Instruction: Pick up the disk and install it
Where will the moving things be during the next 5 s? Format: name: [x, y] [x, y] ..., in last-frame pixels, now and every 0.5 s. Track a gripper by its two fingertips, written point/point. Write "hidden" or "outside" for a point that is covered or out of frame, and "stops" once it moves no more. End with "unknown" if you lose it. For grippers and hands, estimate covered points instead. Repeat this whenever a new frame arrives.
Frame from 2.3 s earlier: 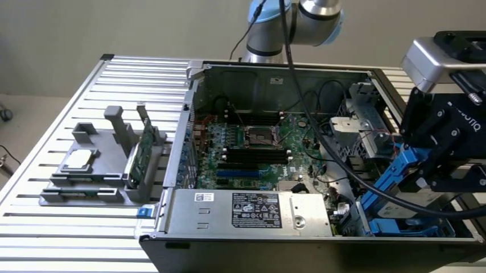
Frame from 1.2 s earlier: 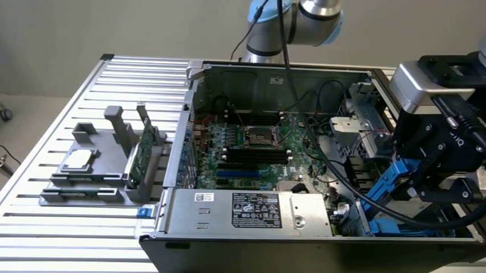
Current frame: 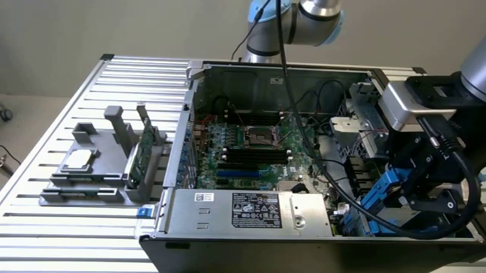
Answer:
hard disk in blue caddy: [392, 202] [389, 204] [387, 206] [386, 208] [385, 209] [384, 209] [383, 213] stops
gripper: [384, 193]/[390, 209] [381, 196]/[387, 211] [379, 199]/[385, 214] [377, 201]/[383, 216] [376, 204]/[382, 219] [374, 203]/[383, 223] [376, 200]/[385, 219] [382, 191]/[392, 211] [384, 189]/[394, 209] [386, 188]/[397, 208] [391, 190]/[401, 207]

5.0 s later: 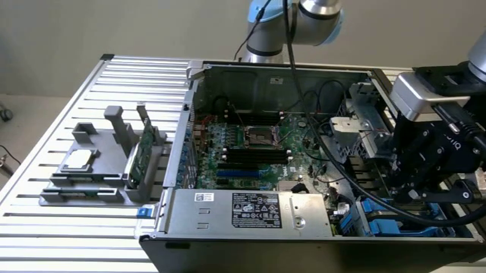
gripper: [391, 190]/[401, 207] [396, 198]/[397, 200] [396, 201]/[396, 202] [395, 204]/[395, 204] [394, 206]/[394, 207] [393, 207]/[393, 208] [400, 201]/[400, 201] [407, 193]/[408, 194] [411, 190]/[411, 190] stops

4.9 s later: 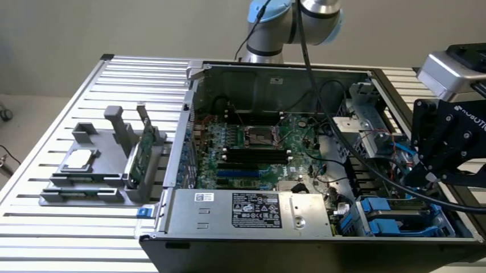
gripper: [412, 187]/[414, 190] [408, 181]/[418, 196] [407, 180]/[419, 197] [407, 180]/[419, 197] [407, 180]/[419, 197] [409, 180]/[421, 197] [416, 179]/[428, 196] [421, 178]/[434, 195] [425, 176]/[438, 193] [427, 178]/[436, 189] [429, 178]/[438, 189]

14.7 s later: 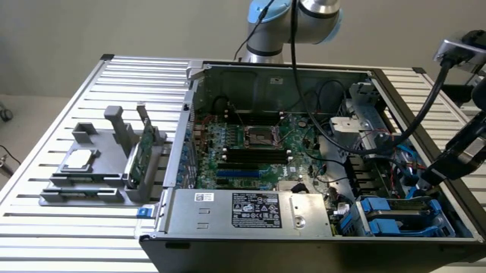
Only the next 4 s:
gripper: [433, 179]/[427, 186] [434, 179]/[427, 185] [434, 180]/[427, 185] [437, 180]/[429, 185] [441, 180]/[432, 184] stops

